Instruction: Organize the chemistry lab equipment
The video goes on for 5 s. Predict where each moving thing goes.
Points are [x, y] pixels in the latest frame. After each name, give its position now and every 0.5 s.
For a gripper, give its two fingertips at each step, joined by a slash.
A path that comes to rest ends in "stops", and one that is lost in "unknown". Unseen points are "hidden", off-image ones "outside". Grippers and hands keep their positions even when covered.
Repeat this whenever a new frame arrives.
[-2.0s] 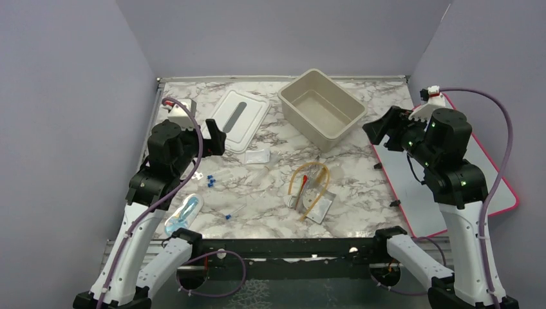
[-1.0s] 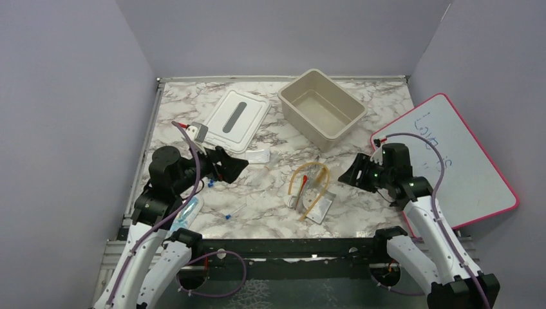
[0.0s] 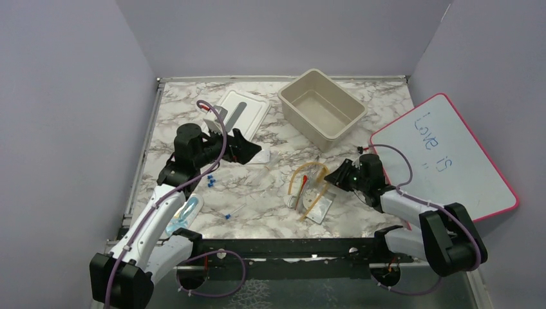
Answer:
yellow rubber tubing: [310, 188] [310, 176] [315, 134] [319, 98] [314, 104] [312, 101] [311, 103] [317, 108] stops
small translucent dish: [336, 173] [336, 173] [336, 173] [336, 173] [336, 173] [336, 173] [336, 173] [336, 173] [336, 173] [336, 173] [340, 162]
robot's left gripper: [243, 140]/[261, 147] [243, 138]/[261, 146] [238, 129]/[258, 136] [235, 125]/[256, 132] [235, 125]/[256, 132] [234, 126]/[256, 133] [234, 126]/[256, 133] [230, 125]/[252, 130] [233, 126]/[255, 132] stops
robot's right gripper: [326, 177]/[328, 179] [329, 162]/[329, 162] [330, 116]/[330, 116] [330, 79]/[330, 79] [322, 90]/[322, 90] [319, 89]/[319, 89] [313, 86]/[321, 84] [331, 84]/[341, 84] [338, 150]/[350, 151] [339, 165]/[344, 166] [344, 158]/[344, 158]

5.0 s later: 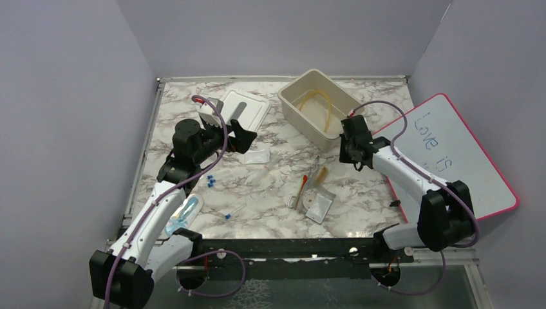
small translucent dish: [340, 162] [343, 116] [333, 107] [333, 114] stops
wire gauze square with white centre: [313, 200] [313, 200] [313, 200] [313, 200] [313, 200] [313, 200] [313, 200] [313, 200] [312, 199] [300, 182] [289, 178]
test tube brush with tan bristles: [316, 184] [316, 184] [316, 184] [316, 184] [316, 184] [316, 184] [316, 184] [316, 184] [314, 182] [306, 163] [294, 156]
robot's left gripper: [236, 127]/[256, 133] [236, 127]/[256, 133] [236, 127]/[256, 133] [236, 127]/[257, 134] [237, 128]/[257, 134] [246, 134]/[265, 141] [286, 171]/[301, 177] [301, 183]/[309, 185] [307, 190]/[307, 190] [302, 171]/[302, 171] [288, 166]/[288, 166]
robot's right gripper: [344, 158]/[344, 158] [356, 112]/[357, 112] [335, 106]/[335, 106] [336, 115]/[337, 115] [334, 110]/[342, 110] [339, 119]/[348, 121] [334, 171]/[342, 174] [329, 190]/[337, 194] [326, 190]/[333, 194] [327, 175]/[334, 178] [322, 175]/[329, 178]

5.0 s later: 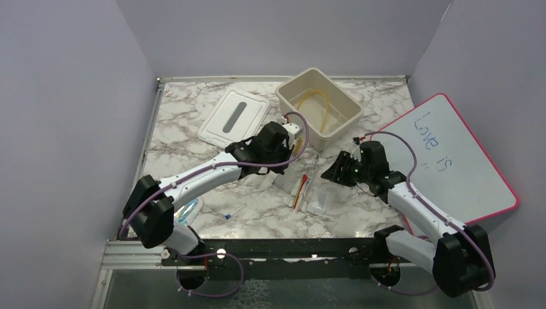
wire gauze square with white centre: [289, 178] [288, 182] [287, 176] [286, 169] [296, 129] [293, 106] [288, 101] [287, 101] [288, 103] [302, 84] [309, 89]
robot's left gripper: [288, 166]/[288, 166] [288, 171]/[288, 171] [288, 173]/[288, 173] [286, 165]/[286, 165] [286, 130]/[286, 130] [279, 98]/[279, 98] [276, 96]/[276, 96] [273, 95]/[273, 95] [269, 98]/[274, 98] [230, 107]/[257, 108] [235, 122]/[260, 128]
robot's right gripper: [322, 175]/[330, 178] [308, 160]/[314, 161] [299, 152]/[302, 153] [300, 147]/[307, 149] [309, 136]/[317, 139] [299, 130]/[303, 130] [300, 121]/[302, 121] [299, 114]/[303, 115] [299, 117]/[299, 117] [310, 91]/[310, 91] [324, 98]/[324, 98]

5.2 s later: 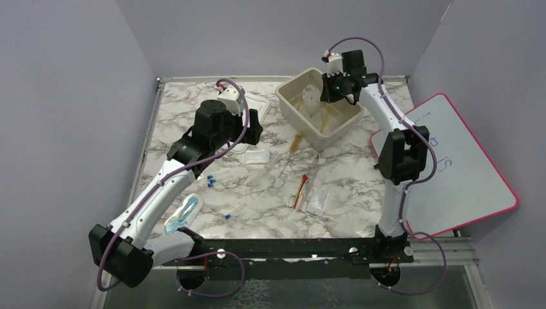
wire gauze square with white centre: [311, 96] [311, 106] [312, 110] stops
clear plastic funnel: [260, 174] [260, 174] [260, 174] [260, 174] [260, 174] [261, 174] [270, 158] [292, 116] [286, 114] [292, 101] [305, 97]
robot's left gripper: [238, 122]/[262, 128] [242, 125]/[265, 132] [244, 128]/[267, 136] [245, 139]/[268, 145] [253, 167]/[265, 168] [268, 172]/[270, 173] [278, 159]/[279, 159] [294, 133]/[295, 133] [284, 130]/[291, 128] [254, 112]/[274, 117] [246, 131]/[266, 139]
robot's right gripper: [321, 100]/[321, 100] [313, 112]/[316, 111] [320, 102]/[328, 100] [323, 135]/[334, 135] [309, 162]/[319, 163] [308, 164]/[318, 165] [299, 163]/[308, 165] [286, 145]/[292, 145] [285, 141]/[286, 141] [294, 112]/[295, 111] [313, 110]/[314, 109]

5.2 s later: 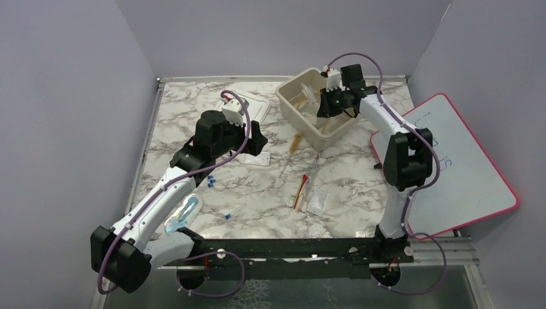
clear plastic funnel: [310, 95] [311, 112] stops
test tube brush with tan bristles: [291, 153] [291, 153] [291, 153] [291, 153] [291, 153] [287, 154] [288, 135] [295, 109] [292, 105] [295, 95] [306, 79]
robot's left gripper: [247, 132]/[267, 139] [250, 135]/[269, 142] [270, 150]/[282, 154] [286, 153]/[293, 155] [287, 159]/[291, 160] [288, 159]/[288, 159] [285, 148]/[285, 148] [300, 121]/[300, 121] [297, 119]/[297, 119] [283, 116]/[299, 113] [252, 112]/[277, 117]
robot's right gripper: [317, 116]/[319, 115] [313, 123]/[321, 120] [323, 111]/[332, 110] [335, 126]/[343, 128] [337, 123]/[344, 125] [336, 122]/[344, 124] [317, 134]/[323, 133] [300, 142]/[304, 139] [293, 139]/[294, 139] [294, 126]/[294, 126] [310, 107]/[310, 107]

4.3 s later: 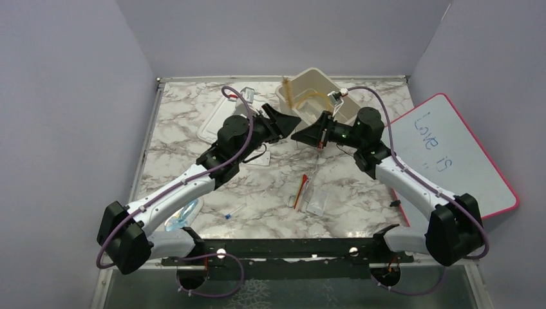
test tube brush with tan bristles: [290, 102] [301, 87] [306, 84] [308, 95] [312, 106] stops
small clear zip bag: [317, 202] [317, 202] [317, 202] [317, 202] [317, 202] [317, 202] [317, 202] [317, 202] [317, 201] [315, 189] [313, 164]
robot's left gripper: [290, 121]/[299, 118] [266, 110]/[287, 112] [247, 119]/[272, 125] [249, 121]/[274, 128] [250, 122]/[274, 128] [251, 123]/[276, 130] [266, 134]/[289, 143] [275, 145]/[296, 153] [274, 146]/[295, 154] [268, 142]/[290, 149] [259, 137]/[283, 143]
robot's right gripper: [293, 136]/[293, 136] [300, 112]/[300, 112] [317, 108]/[317, 108] [315, 117]/[315, 117] [314, 128]/[317, 125] [324, 107]/[332, 106] [328, 155]/[337, 157] [319, 192]/[329, 194] [316, 197]/[326, 198] [319, 194]/[320, 194] [316, 162]/[318, 162]

